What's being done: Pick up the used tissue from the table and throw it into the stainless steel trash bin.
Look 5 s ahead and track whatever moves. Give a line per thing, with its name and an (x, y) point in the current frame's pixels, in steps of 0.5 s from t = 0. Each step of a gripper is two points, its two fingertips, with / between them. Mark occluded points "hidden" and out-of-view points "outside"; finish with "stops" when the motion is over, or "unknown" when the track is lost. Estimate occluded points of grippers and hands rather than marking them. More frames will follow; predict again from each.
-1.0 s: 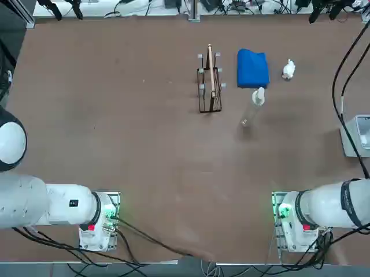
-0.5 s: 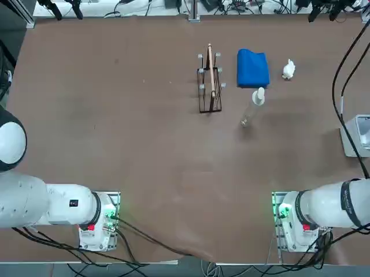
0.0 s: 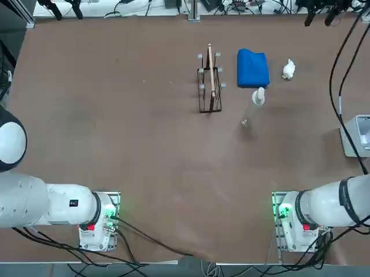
crumpled white tissue: (288, 70) (288, 70) (288, 70) (288, 70) (288, 70) (288, 70) (288, 70) (288, 70) (311, 78) (334, 86) (358, 97)
right gripper: (306, 26)/(327, 25) (300, 35)/(319, 35) (289, 43)/(305, 43) (284, 54)/(299, 55) (281, 65)/(295, 65) (282, 70)/(295, 69) (283, 72)/(294, 70) (284, 73)/(293, 72) (306, 80)/(315, 78) (327, 87)/(336, 84) (351, 98)/(361, 94)

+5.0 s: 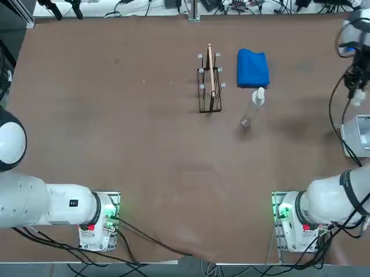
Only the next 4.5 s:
right gripper: (351, 98)/(361, 94) (357, 108)/(364, 105) (362, 118)/(367, 116) outside outside (357, 25)/(369, 25) (323, 9)/(345, 10) (328, 6)/(349, 8) (322, 10)/(343, 9) (317, 13)/(337, 11)

